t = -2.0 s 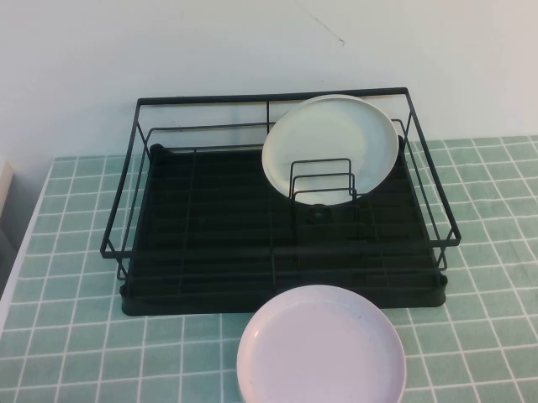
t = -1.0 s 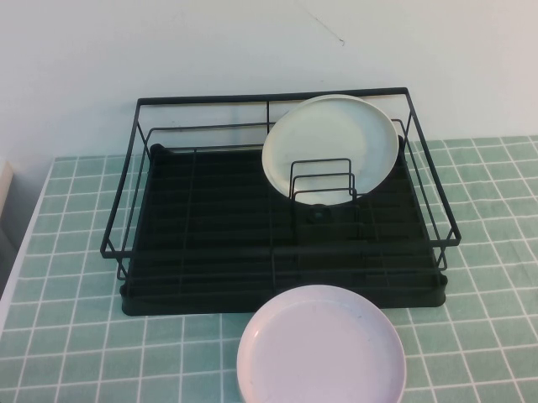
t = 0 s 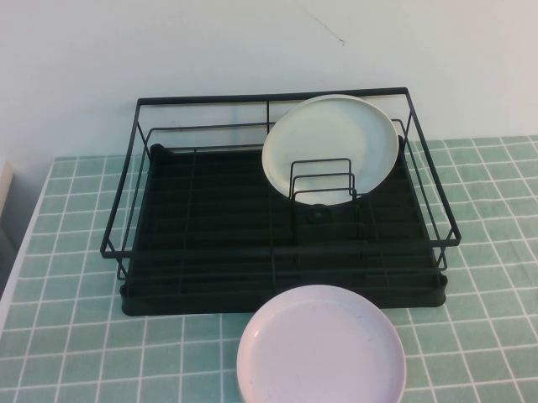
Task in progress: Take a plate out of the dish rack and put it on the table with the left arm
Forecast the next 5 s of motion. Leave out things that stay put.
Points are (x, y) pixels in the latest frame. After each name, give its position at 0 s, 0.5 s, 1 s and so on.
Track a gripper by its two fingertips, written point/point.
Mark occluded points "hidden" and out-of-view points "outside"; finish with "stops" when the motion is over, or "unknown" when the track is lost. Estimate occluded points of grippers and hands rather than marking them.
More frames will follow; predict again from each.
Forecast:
robot's left gripper: outside outside outside outside (44, 110)/(44, 110) (180, 65)/(185, 67) (248, 66)/(285, 94) (277, 107)/(308, 133) (268, 100)/(301, 119) (273, 101)/(298, 114) (288, 113)/(291, 115)

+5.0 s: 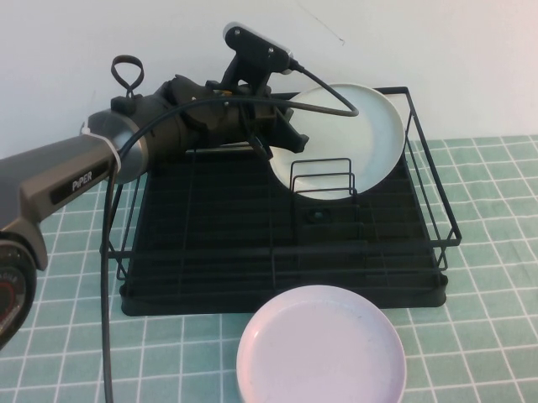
white plate: (336, 141) (346, 101) (365, 62) (340, 74) (292, 280) (312, 321) (320, 350) (319, 359) stops
robot's left gripper: (288, 113)/(291, 115) (289, 95)/(291, 96) (300, 22)/(301, 23) (249, 13)/(250, 14) (211, 216)/(212, 217) (237, 306)/(238, 306) (232, 302)/(259, 303) (221, 221)/(224, 222) (93, 263)/(93, 264) outside outside

